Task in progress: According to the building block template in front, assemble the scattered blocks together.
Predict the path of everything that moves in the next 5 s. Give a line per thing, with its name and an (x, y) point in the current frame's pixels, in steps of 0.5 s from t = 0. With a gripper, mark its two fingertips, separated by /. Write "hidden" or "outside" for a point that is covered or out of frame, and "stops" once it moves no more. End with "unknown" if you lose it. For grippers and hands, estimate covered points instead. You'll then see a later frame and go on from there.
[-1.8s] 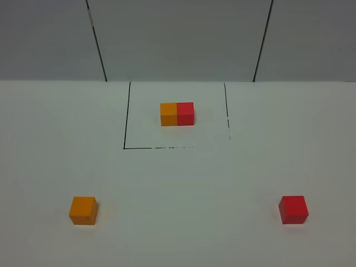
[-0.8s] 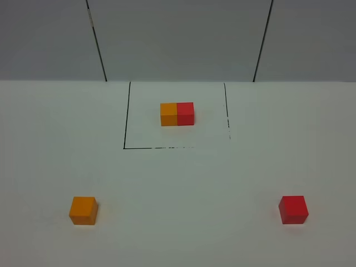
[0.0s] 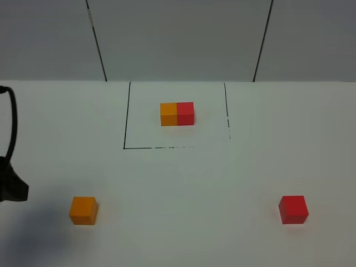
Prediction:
orange block: (84, 211) (84, 211) (84, 211) (84, 211) (84, 211) (84, 211) (84, 211) (82, 210) (80, 211) hidden (114, 163)
left gripper: (0, 200)/(24, 199) (1, 206)/(41, 208) (15, 208)/(60, 211) (30, 211)/(79, 214) (40, 210)/(90, 212) (53, 215)/(100, 217) (60, 219)/(104, 221) (64, 220)/(96, 221) (67, 221)/(94, 222) (87, 194)/(102, 182) (111, 180)/(117, 160)

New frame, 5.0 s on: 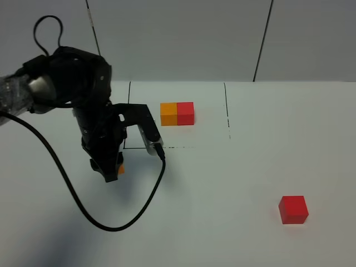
orange block: (114, 163) (172, 166) (187, 176) stops
left gripper: (111, 180)/(117, 160) (169, 185)/(174, 162) (182, 195)/(189, 171) (183, 197)/(190, 172) (183, 197)/(190, 173) (188, 190)/(193, 166) (192, 183)/(196, 159) (181, 141)/(189, 118) (114, 90)/(120, 73) outside outside

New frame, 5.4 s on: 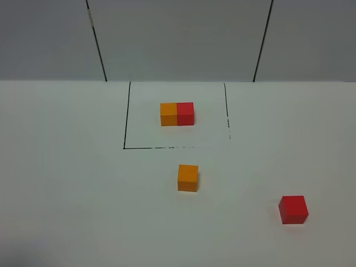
right gripper: outside outside outside outside outside outside outside outside outside (299, 201)/(349, 199) (276, 209)/(331, 205)

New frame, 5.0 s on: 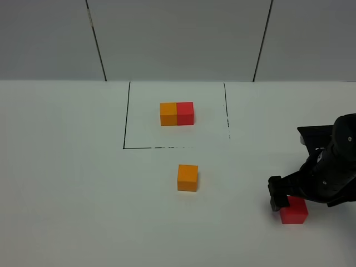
red block: (293, 210) (293, 210) (293, 210) (293, 210) (293, 210) (296, 210) (277, 191) (241, 177) (223, 177) (216, 178) (215, 178)
right gripper: (274, 210)/(329, 205) (272, 215)/(326, 212) (270, 219)/(322, 217) (269, 218)/(320, 217) (272, 219)/(319, 218) (283, 222)/(316, 220) (267, 207)/(285, 194) (237, 197)/(244, 173) (224, 198)/(225, 173) (218, 198)/(217, 173) (217, 199)/(216, 173)

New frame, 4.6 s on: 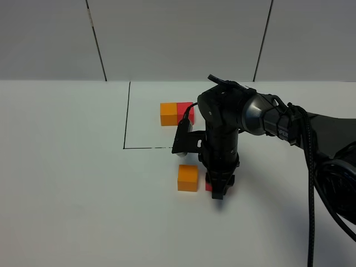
red block: (215, 178) (215, 177) (214, 179) (214, 179) (213, 180) (211, 180) (210, 180) (209, 179) (208, 179) stops
right gripper: (217, 198)/(216, 173) (216, 199)/(216, 173) (217, 200)/(215, 174) (217, 200)/(215, 174) (216, 201)/(214, 175) (214, 202)/(212, 175) (213, 201)/(211, 175) (212, 201)/(210, 175) (210, 201)/(209, 175) (209, 202)/(207, 175) (206, 201)/(205, 171)

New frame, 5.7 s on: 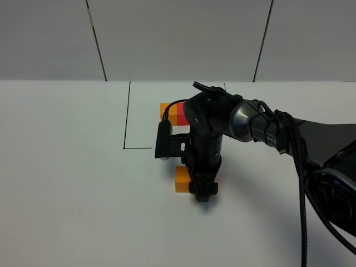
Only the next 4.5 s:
right gripper: (202, 201)/(203, 166) (214, 159)/(203, 134) (257, 121)/(240, 98) (351, 177)/(340, 162) outside outside outside outside outside outside

